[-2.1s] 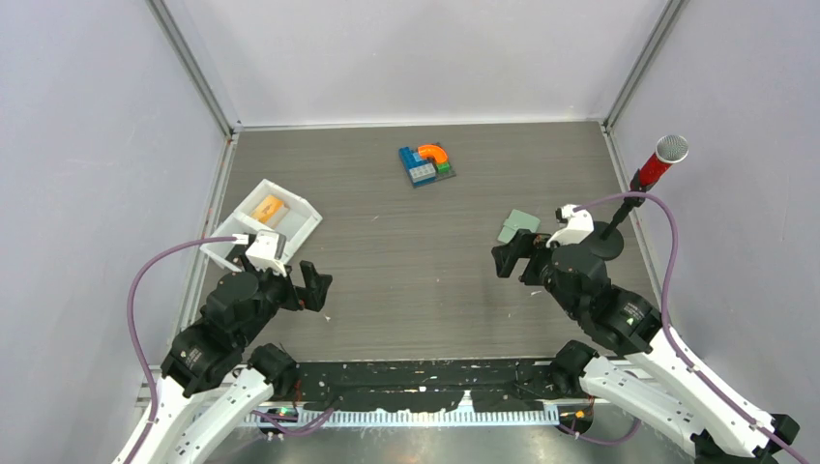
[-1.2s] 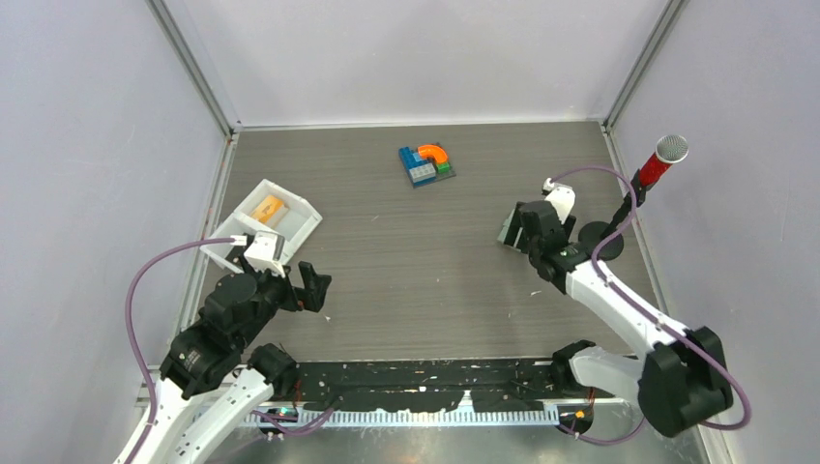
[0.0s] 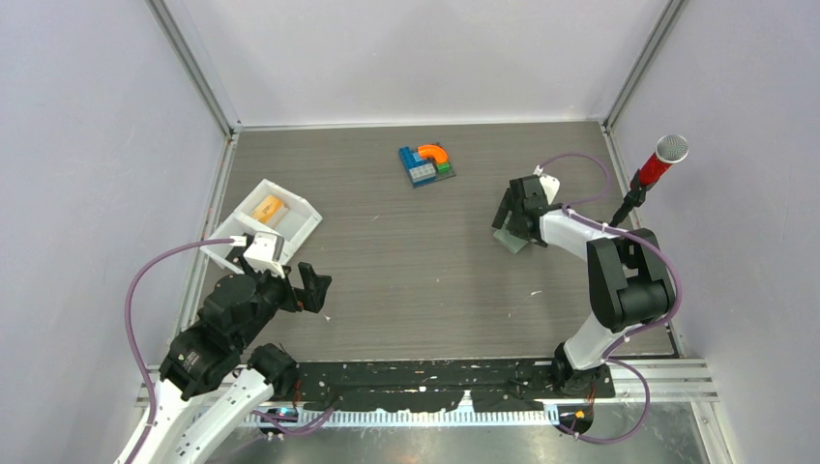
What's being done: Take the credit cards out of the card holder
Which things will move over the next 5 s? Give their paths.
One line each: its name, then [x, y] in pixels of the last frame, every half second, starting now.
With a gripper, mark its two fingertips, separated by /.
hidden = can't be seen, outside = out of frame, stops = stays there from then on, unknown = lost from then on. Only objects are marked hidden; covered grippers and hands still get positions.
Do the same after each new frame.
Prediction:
green card holder: [515, 233] [511, 234] [485, 263] [474, 284] [472, 301] [477, 304] [476, 304] [471, 306] [465, 309] [459, 308] [453, 306]
robot's left gripper: [292, 267]/[330, 275] [292, 267]/[330, 275] [292, 267]/[330, 275] [309, 276]/[344, 282] [335, 292]/[365, 295] [347, 298]/[374, 299] [357, 303]/[382, 303] [359, 304]/[384, 303] [372, 310]/[397, 312] [389, 311]/[412, 314] [412, 299]/[435, 302]
robot's right gripper: [502, 225]/[534, 237] [496, 226]/[526, 242] [471, 258]/[500, 257] [457, 310]/[485, 297] [461, 306]/[494, 297] [465, 298]/[486, 294] [458, 297]/[479, 293] [453, 301]/[469, 298] [470, 304]/[491, 303] [467, 308]/[481, 307] [466, 304]/[467, 304]

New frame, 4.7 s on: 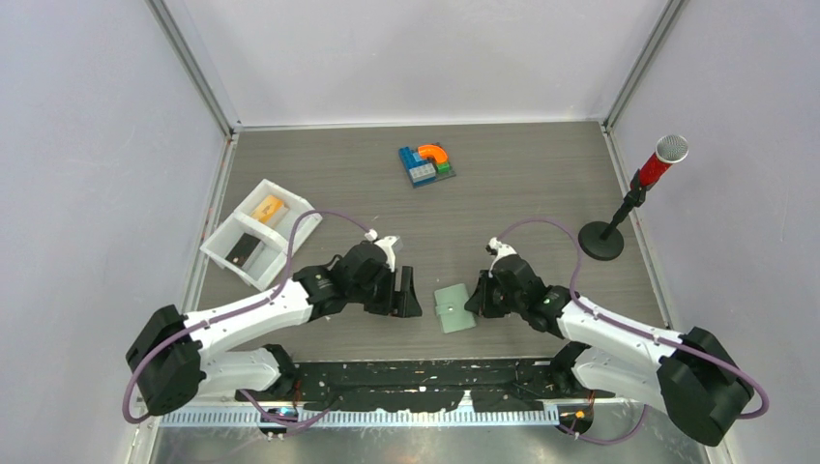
robot's left gripper: [398, 309]/[421, 312] [427, 297]/[450, 300] [437, 309]/[454, 311] [449, 311]/[449, 311] [442, 310]/[443, 310] [438, 307]/[455, 310] [446, 309]/[458, 311] [447, 311]/[448, 311] [433, 309]/[433, 309] stops
robot's right gripper: [468, 307]/[469, 307] [463, 303]/[464, 303] [464, 307]/[465, 307] [465, 310]/[466, 310] [467, 310]/[468, 310] [467, 310]/[468, 310] [469, 312]/[470, 312] [471, 312]/[472, 312] [465, 295]/[484, 295] [449, 307]/[475, 303] [450, 311]/[473, 308]

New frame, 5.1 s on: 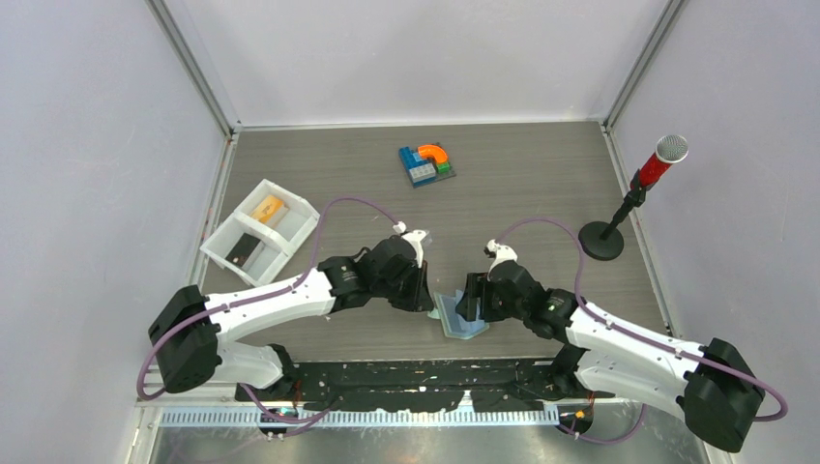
green card holder: [460, 315] [455, 317] [440, 319] [450, 320] stops
robot's left gripper: [431, 306]/[432, 306] [416, 311]/[416, 311] [414, 315]/[415, 315] [424, 308]/[424, 308] [422, 310]/[423, 311] [416, 316]/[417, 316] stops
robot's right gripper: [457, 308]/[479, 307] [468, 304]/[495, 302] [459, 302]/[475, 300] [440, 304]/[453, 301] [450, 316]/[462, 313] [439, 317]/[457, 314] [434, 322]/[455, 318] [449, 319]/[466, 317] [466, 315]/[483, 312] [448, 304]/[461, 302] [427, 316]/[449, 312]

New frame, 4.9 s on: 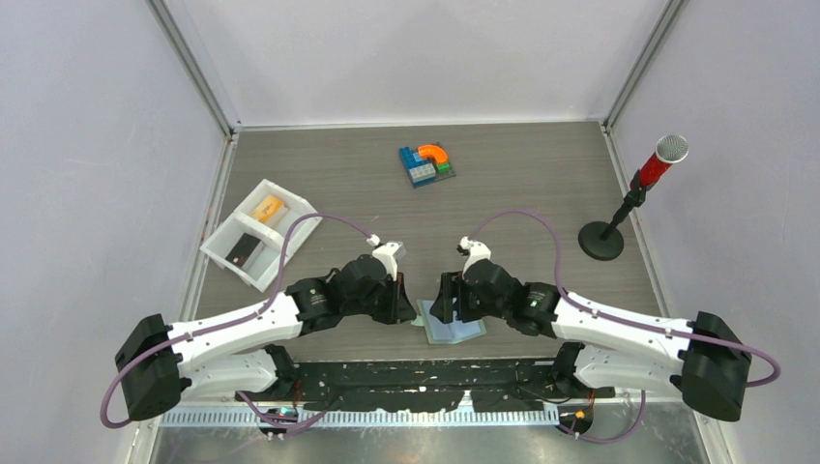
green card holder: [452, 320] [452, 320] [451, 320] [446, 320] [443, 320] [440, 320] [439, 321] [438, 322] stops
robot's left gripper: [414, 313]/[415, 314] [414, 313]/[415, 313] [412, 311]/[413, 311] [406, 311]/[406, 312] [398, 313]/[399, 313] [387, 304]/[397, 305] [407, 302]/[421, 305] [428, 310]/[438, 312] [423, 322]/[432, 323] [431, 323]/[440, 324] [432, 323]/[441, 323]
robot's right gripper: [431, 311]/[453, 307] [433, 320]/[449, 317] [439, 317]/[455, 313] [451, 315]/[467, 311] [459, 309]/[474, 306] [448, 312]/[458, 310] [454, 319]/[462, 318] stops

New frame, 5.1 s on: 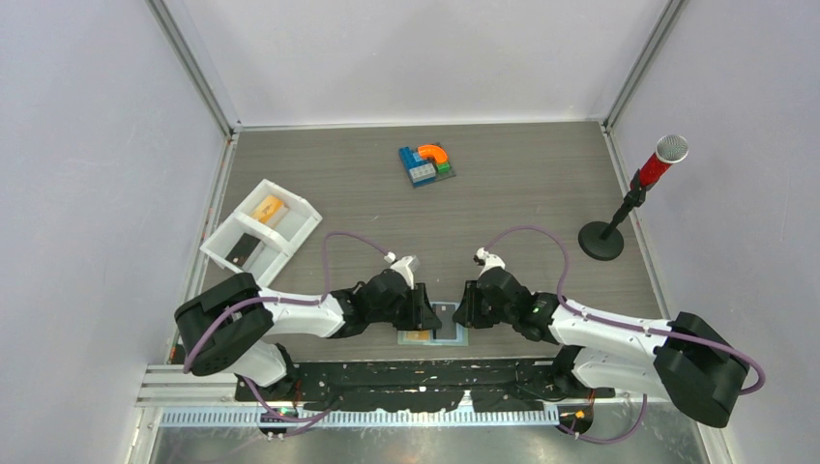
green card holder: [432, 324] [431, 324] [430, 324] [429, 324] [429, 323] [428, 322] [428, 321] [424, 320] [419, 319] stops
black credit card: [445, 322] [443, 322] [442, 322] [442, 322] [442, 321] [441, 319] [434, 320] [427, 319] [427, 319] [425, 320] [420, 317]
robot's left gripper: [431, 322]/[440, 322] [429, 322]/[439, 322] [429, 322]/[438, 322] [430, 321]/[439, 321] [431, 321]/[434, 320] [432, 317]/[432, 317] [426, 316]/[426, 316] [417, 316]/[417, 316] [417, 316]/[417, 316] [416, 317]/[416, 317] [410, 314]/[411, 314]

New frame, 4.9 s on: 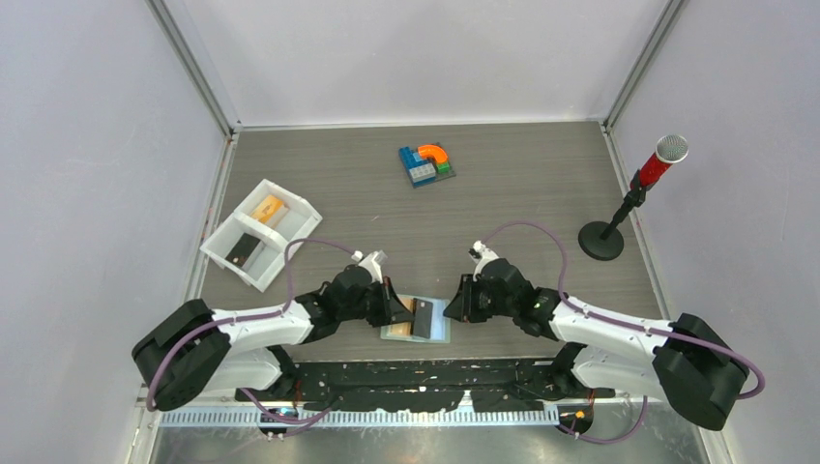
green card holder: [415, 319] [404, 308] [401, 305] stops
black credit card: [422, 318] [407, 306] [391, 293] [403, 291] [413, 289] [418, 311] [420, 335] stops
robot's left gripper: [412, 315]/[413, 315] [398, 303]/[398, 303] [382, 294]/[382, 293] [394, 290]/[394, 290] [404, 288]/[404, 288] [399, 296]/[409, 297] [400, 307]/[409, 311] [407, 316]/[412, 319] stops
robot's right gripper: [445, 313]/[448, 313] [439, 318]/[442, 318] [437, 305]/[442, 305] [421, 294]/[440, 290] [413, 290]/[422, 287] [419, 316]/[420, 316] [422, 336]/[423, 336] stops

